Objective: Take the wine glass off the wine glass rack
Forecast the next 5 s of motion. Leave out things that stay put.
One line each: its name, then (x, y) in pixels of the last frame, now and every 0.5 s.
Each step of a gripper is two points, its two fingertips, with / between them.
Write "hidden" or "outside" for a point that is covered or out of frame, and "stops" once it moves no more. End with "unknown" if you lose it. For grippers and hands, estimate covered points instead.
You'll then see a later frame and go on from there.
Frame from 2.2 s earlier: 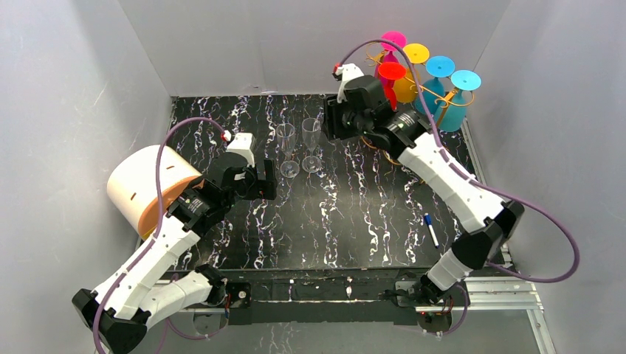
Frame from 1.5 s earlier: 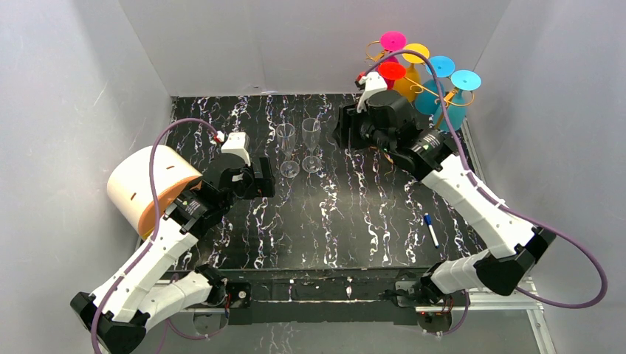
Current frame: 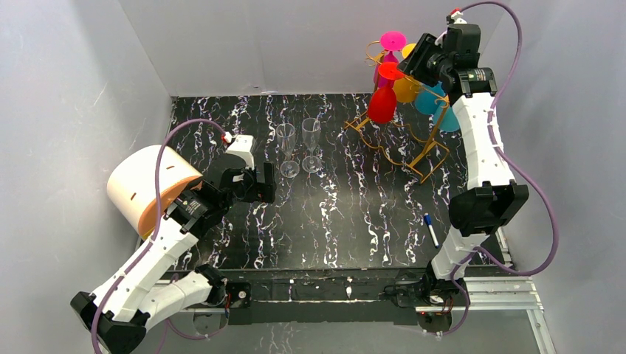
red wine glass: (384, 95) (384, 96) (394, 94) (394, 93) (389, 100) (371, 123) (353, 147) (337, 167) (328, 181) (324, 186) (317, 186)
robot's left gripper: (243, 181)/(275, 185) (242, 181)/(274, 185) (241, 181)/(273, 185) (241, 181)/(273, 185) (242, 180)/(274, 185) (243, 179)/(275, 183) (255, 182)/(284, 182) (292, 186)/(310, 187) (313, 190)/(322, 190) (315, 190)/(317, 190) (313, 192)/(314, 192)
robot's right gripper: (398, 66)/(410, 72) (396, 70)/(404, 74) (399, 66)/(399, 66) (399, 63)/(399, 63) (391, 66)/(391, 66) (385, 73)/(385, 73) (357, 111)/(357, 111) (334, 153)/(334, 153) (327, 162)/(327, 162) (324, 171)/(324, 171) (321, 172)/(321, 172)

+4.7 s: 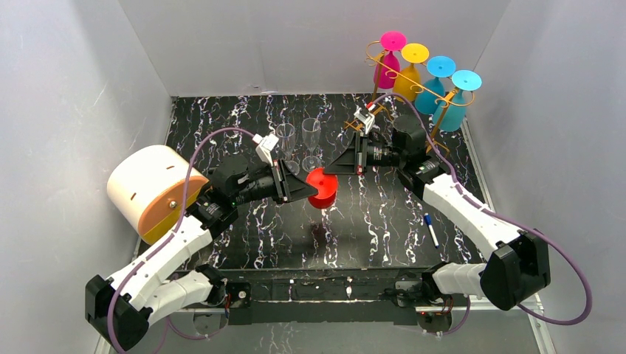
red wine glass: (322, 188) (312, 184) (318, 186) (321, 187) (322, 185) (321, 184) (318, 184) (310, 184) (303, 185) (302, 194) (307, 198)
robot's left gripper: (315, 190)/(317, 190) (312, 193)/(313, 193) (314, 196)/(315, 196) (315, 194)/(320, 194) (320, 200)/(324, 199) (322, 198)/(323, 198) (323, 191)/(323, 191) (316, 197)/(316, 197) (302, 217)/(303, 218) (296, 230)/(296, 231) (297, 234)/(297, 236)
robot's right gripper: (323, 169)/(323, 169) (320, 174)/(321, 174) (320, 176)/(320, 176) (323, 178)/(323, 178) (324, 176)/(324, 176) (324, 173)/(324, 173) (324, 174)/(324, 174) (324, 156)/(332, 144) (321, 158)/(337, 148) (318, 161)/(329, 158) (313, 165)/(319, 167)

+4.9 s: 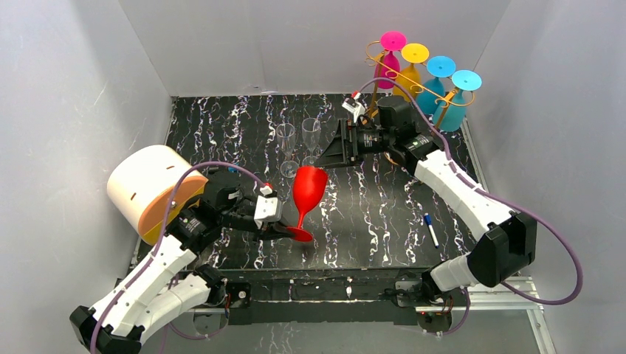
red wine glass: (307, 199) (309, 198) (311, 198) (311, 200) (312, 199) (313, 199) (314, 198) (320, 193) (326, 187) (321, 186) (311, 188)
robot's left gripper: (297, 234)/(297, 235) (296, 235)/(296, 237) (296, 235)/(296, 236) (295, 236)/(295, 237) (295, 234)/(294, 236) (295, 233)/(294, 238) (291, 217)/(293, 239) (280, 198)/(291, 227) (248, 169)/(278, 184) (250, 176)/(281, 182) (227, 175)/(260, 177)
robot's right gripper: (314, 163)/(323, 165) (312, 171)/(314, 173) (309, 171)/(309, 171) (309, 174)/(309, 175) (311, 175)/(311, 175) (312, 177)/(312, 177) (312, 180)/(312, 180) (316, 174)/(316, 174) (324, 174)/(324, 174) (312, 182)/(312, 182) (300, 184)/(300, 184)

